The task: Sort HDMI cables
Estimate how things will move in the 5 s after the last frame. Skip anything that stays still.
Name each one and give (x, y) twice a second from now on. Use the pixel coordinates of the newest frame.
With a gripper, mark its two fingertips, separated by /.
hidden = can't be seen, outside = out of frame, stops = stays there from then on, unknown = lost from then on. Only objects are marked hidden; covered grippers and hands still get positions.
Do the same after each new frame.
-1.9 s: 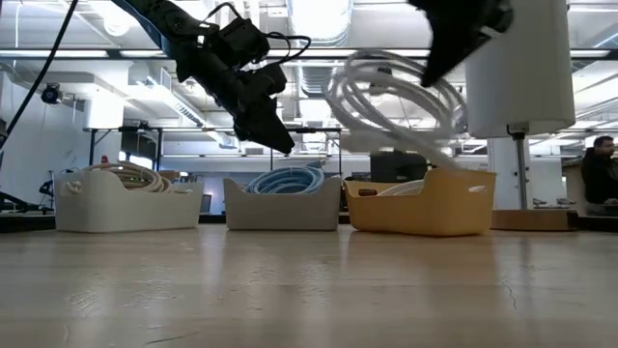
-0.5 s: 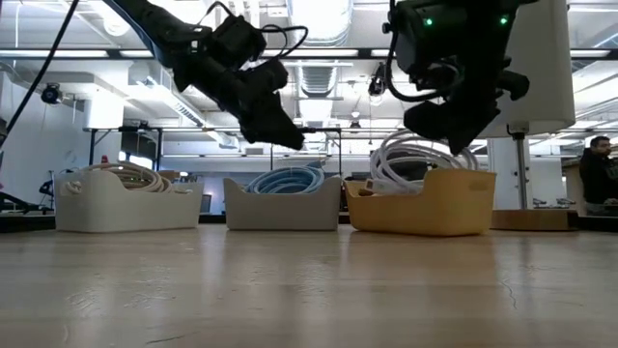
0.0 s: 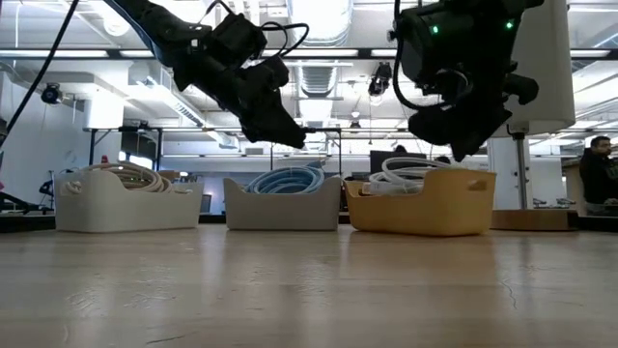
coiled white HDMI cable: (419, 185) (419, 185) (419, 185) (419, 185) (423, 185) (430, 185) stops
robot's left gripper: (301, 143)/(303, 137) (300, 145)/(302, 139) (302, 143)/(303, 137) (302, 142)/(304, 136) (303, 141)/(305, 135) (304, 140)/(305, 134) (306, 133)/(307, 126) (268, 54)/(268, 45) (192, 49)/(188, 40) (163, 49)/(157, 38) (156, 75)/(150, 66)
robot's right gripper: (459, 159)/(469, 154) (399, 144)/(402, 143) (399, 168)/(399, 168) (413, 189)/(413, 189) (396, 180)/(396, 180) (399, 187)/(399, 187) (378, 144)/(378, 144) (415, 60)/(415, 60) (463, 30)/(463, 31) (487, 42)/(487, 42) (489, 49)/(489, 49)

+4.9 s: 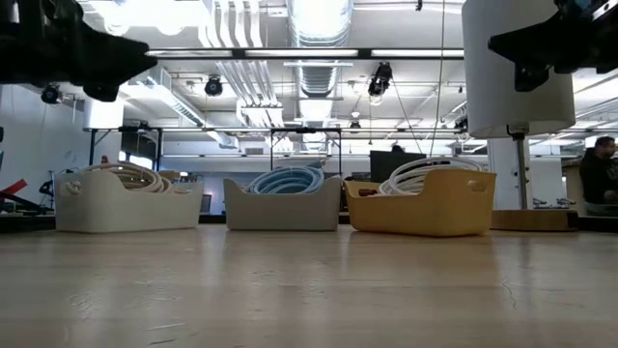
robot's right gripper: (489, 45)/(489, 45) (488, 64)/(488, 64) stops

